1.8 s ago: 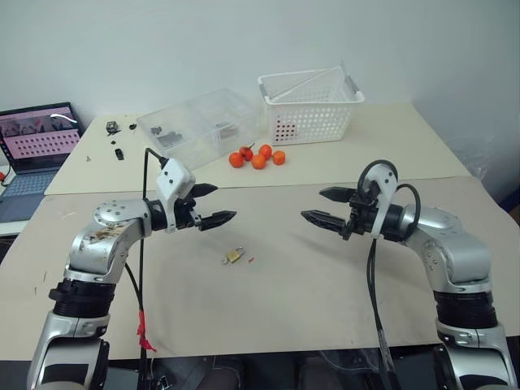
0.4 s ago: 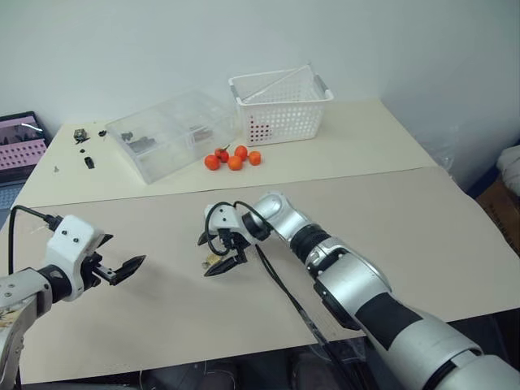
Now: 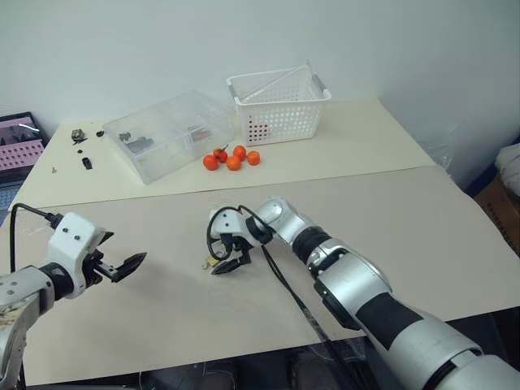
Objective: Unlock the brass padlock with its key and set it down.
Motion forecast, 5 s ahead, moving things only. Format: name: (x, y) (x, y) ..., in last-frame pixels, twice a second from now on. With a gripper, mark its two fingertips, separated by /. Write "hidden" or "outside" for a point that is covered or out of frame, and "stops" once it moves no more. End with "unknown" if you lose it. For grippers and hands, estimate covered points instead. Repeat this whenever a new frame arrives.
brass padlock: (213, 259) (212, 259) (213, 262) (244, 254) (259, 254) (275, 242) (288, 226) (292, 220) (290, 217) stops
small silver key: (205, 266) (204, 266) (201, 265) (232, 256) (247, 254) (263, 241) (276, 224) (279, 218) (277, 215) stops
left gripper: (147, 253)/(115, 233) (153, 247)/(122, 227) (158, 245)/(128, 224) (175, 239)/(149, 217) (189, 238)/(167, 215) (204, 231)/(183, 209) (231, 230)/(211, 209) (248, 231)/(231, 211) (254, 226)/(237, 207) (263, 222)/(247, 209) (271, 220)/(258, 214)
right gripper: (210, 274)/(207, 245) (216, 275)/(212, 246) (214, 269)/(213, 257) (245, 260)/(244, 248) (260, 259)/(259, 247) (275, 248)/(275, 235) (287, 232)/(287, 219) (290, 226)/(291, 212) (288, 224)/(290, 210) (289, 223)/(291, 210) (292, 223)/(294, 209)

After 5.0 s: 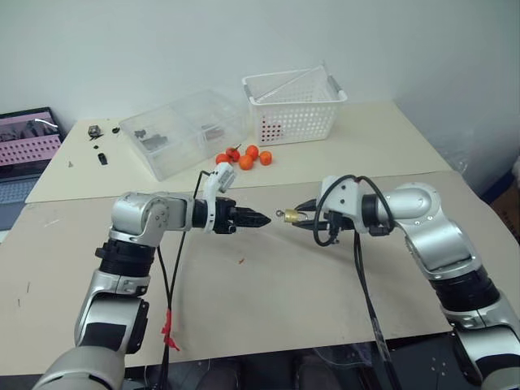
left gripper: (271, 220)/(258, 214) (282, 214)/(271, 209) (287, 210)/(278, 206) (282, 210)/(275, 206) (286, 210)/(279, 205) (292, 209)/(285, 204) (289, 203)/(285, 202) (288, 203)/(286, 203) (287, 205)/(285, 205) (286, 208)/(285, 206) (285, 211)/(277, 206)

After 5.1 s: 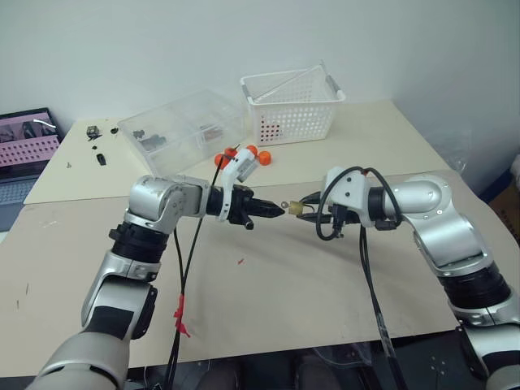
brass padlock: (299, 209) (299, 209) (299, 209) (299, 207) (299, 206) (298, 208) (288, 200) (296, 198) (301, 196) (304, 193) (305, 191)
small silver key: (285, 206) (285, 206) (285, 206) (285, 205) (285, 203) (284, 205) (274, 198) (283, 196) (287, 194) (290, 192) (291, 190)
left gripper: (285, 212)/(275, 206) (292, 209)/(284, 207) (299, 207)/(292, 208) (302, 207)/(296, 207) (301, 205)/(297, 205) (299, 207)/(295, 207) (289, 199)/(286, 200) (297, 196)/(294, 198) (302, 193)/(299, 195) (305, 191)/(301, 193) (305, 190)/(301, 192)
right gripper: (296, 216)/(299, 202) (295, 216)/(298, 202) (294, 216)/(298, 202) (294, 215)/(297, 200) (294, 214)/(297, 198) (293, 221)/(299, 194) (304, 213)/(309, 199) (302, 201)/(305, 197) stops

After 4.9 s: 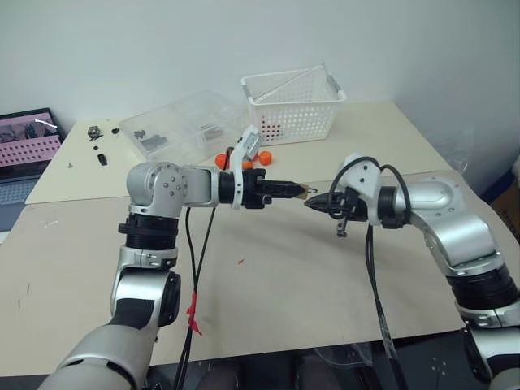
brass padlock: (305, 191) (304, 193) (304, 192) (287, 200) (287, 219) (285, 240) (276, 252) stops
small silver key: (291, 190) (290, 192) (290, 192) (273, 200) (273, 219) (272, 238) (265, 252) (258, 255) stops
left gripper: (305, 189)/(301, 192) (305, 191)/(301, 193) (304, 192)/(301, 194) (287, 200)/(284, 202) (287, 219)/(284, 221) (285, 238)/(282, 240) (278, 247)/(274, 251) (248, 231)/(235, 229) (221, 212)/(203, 191) (219, 200)/(195, 182) (217, 188)/(188, 173)
right gripper: (304, 203)/(306, 202) (305, 199)/(308, 195) (307, 192)/(311, 188) (326, 189)/(329, 187) (307, 227)/(314, 199) (297, 227)/(308, 194) (294, 220)/(308, 188) (294, 223)/(307, 190) (298, 224)/(311, 196) (309, 216)/(327, 195) (320, 207)/(343, 194)

